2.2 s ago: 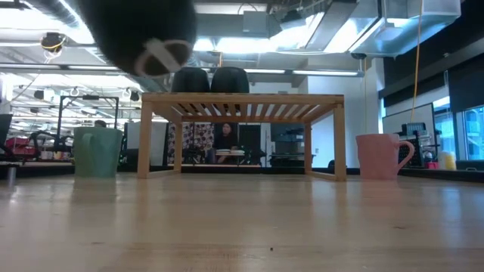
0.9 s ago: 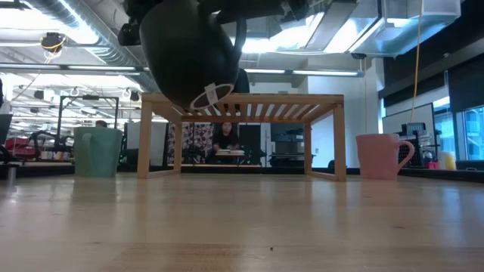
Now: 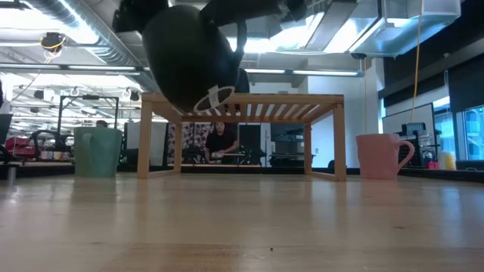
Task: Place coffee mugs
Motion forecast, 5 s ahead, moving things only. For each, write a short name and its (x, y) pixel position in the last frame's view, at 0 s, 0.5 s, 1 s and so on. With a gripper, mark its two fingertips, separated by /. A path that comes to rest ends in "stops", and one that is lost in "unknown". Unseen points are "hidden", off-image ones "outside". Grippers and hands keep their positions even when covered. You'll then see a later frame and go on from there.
black mug: (192, 58) (238, 42) (269, 43) (275, 76) (268, 82) (267, 83) stops
robot's left gripper: (165, 54)/(170, 45) outside outside outside outside outside outside outside outside outside outside
robot's right gripper: (212, 16)/(215, 19) outside (274, 18)/(277, 19) (277, 58)/(280, 58) (272, 68)/(275, 69) (270, 71)/(273, 72) (263, 74)/(272, 76) (262, 66)/(276, 70) (289, 14)/(299, 28) outside outside

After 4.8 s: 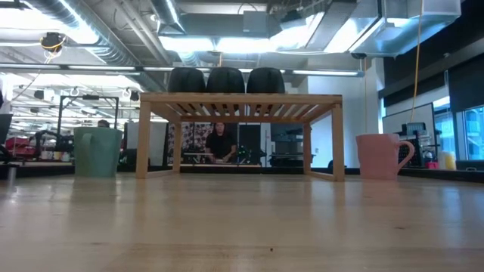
gray mug: hidden hidden hidden hidden (439, 138) (376, 147) (374, 147) (374, 147) (374, 147) (374, 147) (358, 122)
robot's right gripper: outside outside outside outside (458, 110)/(458, 110) (359, 132)/(359, 133) (359, 89)/(375, 100) outside/(418, 1) (373, 75)/(412, 87) (369, 122)/(398, 128) (370, 133)/(373, 134)

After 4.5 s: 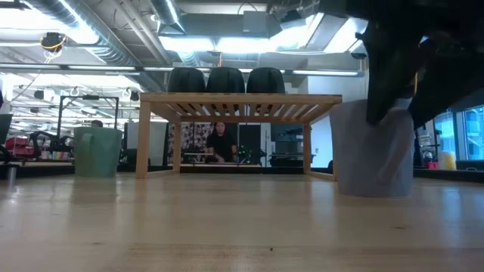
gray mug: (374, 147) (358, 122) (343, 96) (321, 85) (298, 79) (274, 72) stops
robot's right gripper: (369, 122)/(398, 128) (370, 133)/(373, 134) (357, 98)/(360, 99) (290, 41)/(292, 41) (278, 50)/(280, 50) (272, 61)/(274, 61) (267, 63)/(273, 63) (267, 64)/(283, 64) (272, 32)/(294, 36) (325, 30)/(347, 33) (392, 82)/(414, 84)

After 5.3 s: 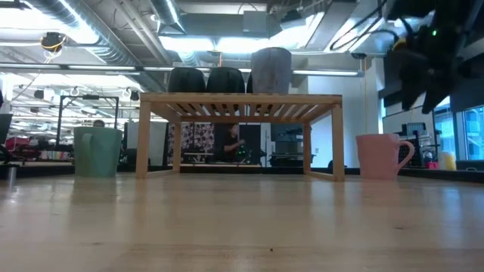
pink mug: (382, 156) (382, 156) (382, 156) (382, 156) (381, 151) (392, 104) (394, 71) (304, 42) (268, 42) (232, 41) (208, 58)
robot's right gripper: (403, 110)/(422, 112) (402, 134)/(417, 135) (402, 151)/(416, 150) (401, 160)/(407, 159) (402, 153)/(403, 153) (413, 107)/(415, 107) (421, 71)/(422, 71) (327, 45)/(329, 46) (233, 30)/(235, 31) (224, 54)/(226, 55) (231, 60)/(234, 61)

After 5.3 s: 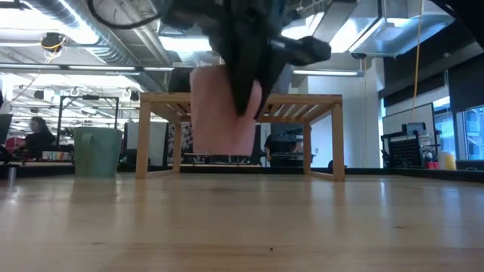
pink mug: (225, 110) (222, 148) (222, 148) (222, 148) (221, 148) (216, 147) (213, 124) (213, 67) (218, 50) (224, 65) (226, 69)
robot's right gripper: (247, 116)/(250, 117) (239, 156)/(247, 156) (218, 63)/(257, 75) (210, 56)/(250, 70) (231, 131)/(263, 136) (220, 139)/(234, 141) (207, 112)/(210, 113) (208, 31)/(210, 31) (219, 36)/(221, 36) (222, 58)/(224, 58) (222, 64)/(228, 64)

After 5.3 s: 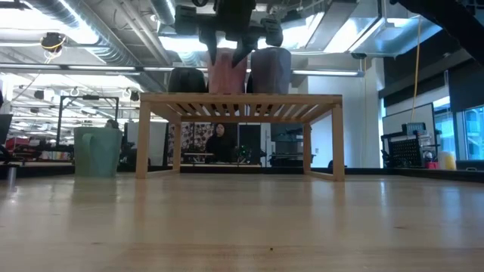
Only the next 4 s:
green mug: (98, 152) (98, 152) (98, 152) (98, 152) (98, 152) (98, 152) (98, 152) (93, 122) (116, 63)
robot's left gripper: outside outside (123, 2)/outside (96, 82)/(99, 78) (96, 108)/(98, 109) (98, 129)/(100, 129) (99, 136)/(100, 136) (94, 115)/(94, 114) (118, 48)/(118, 48)
robot's right gripper: (217, 63)/(233, 65) (218, 44)/(239, 50) (234, 18)/(256, 38) (397, 162)/(394, 151) (412, 151)/(415, 145) (406, 147)/(411, 141) (404, 146)/(409, 140) (403, 145)/(408, 138) (388, 141)/(395, 133)

